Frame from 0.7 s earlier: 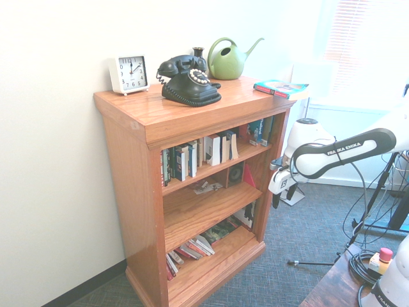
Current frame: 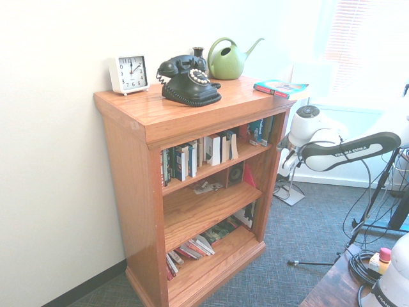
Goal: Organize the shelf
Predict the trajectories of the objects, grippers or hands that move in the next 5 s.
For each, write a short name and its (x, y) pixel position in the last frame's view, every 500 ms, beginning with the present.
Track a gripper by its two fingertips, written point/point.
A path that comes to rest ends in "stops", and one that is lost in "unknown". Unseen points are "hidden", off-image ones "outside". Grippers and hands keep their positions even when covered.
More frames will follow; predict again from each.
teal and red book: (281, 90) (281, 90) (281, 90) (281, 90) (281, 90) (281, 90) (281, 90) (281, 89) (284, 87) (293, 85) (310, 88)
robot gripper: (279, 175)/(281, 157) (290, 140)/(292, 122) (294, 118)/(297, 100) (290, 113)/(293, 95) (285, 108)/(288, 89) (284, 104)/(287, 85) (286, 99)/(289, 88) (288, 96)/(289, 90) (290, 93)/(292, 88) (299, 91)/(303, 86) (315, 92)/(320, 89)

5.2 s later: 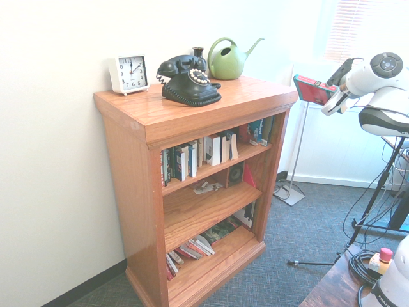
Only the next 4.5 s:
teal and red book: (317, 91) (316, 116) (299, 134) (285, 145) (274, 147) (263, 148) (256, 147) (250, 146) (245, 144) (239, 143)
robot gripper: (322, 95)/(327, 92) (322, 120)/(327, 117) (305, 138)/(309, 135) (291, 149)/(295, 146) (279, 150)/(283, 147) (267, 151)/(271, 148) (260, 149)/(264, 146) (253, 147)/(257, 145) (247, 145)/(251, 143) (241, 143)/(245, 141)

